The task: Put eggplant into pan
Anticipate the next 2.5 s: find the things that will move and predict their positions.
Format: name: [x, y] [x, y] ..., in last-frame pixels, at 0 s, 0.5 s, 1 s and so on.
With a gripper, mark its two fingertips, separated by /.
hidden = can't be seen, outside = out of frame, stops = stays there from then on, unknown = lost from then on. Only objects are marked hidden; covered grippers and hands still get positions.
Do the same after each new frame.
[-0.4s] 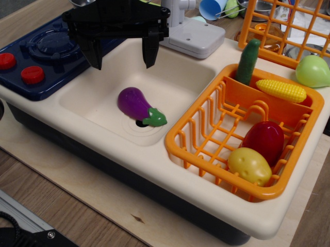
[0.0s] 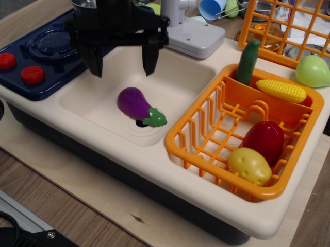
purple toy eggplant: [140, 107] [140, 107] [142, 108] [135, 100] [117, 55] [81, 2]
black robot gripper: [100, 77]/[147, 75] [111, 96]/[154, 94] [120, 113]/[157, 109] [114, 103]/[148, 99] [96, 58]/[130, 56] outside

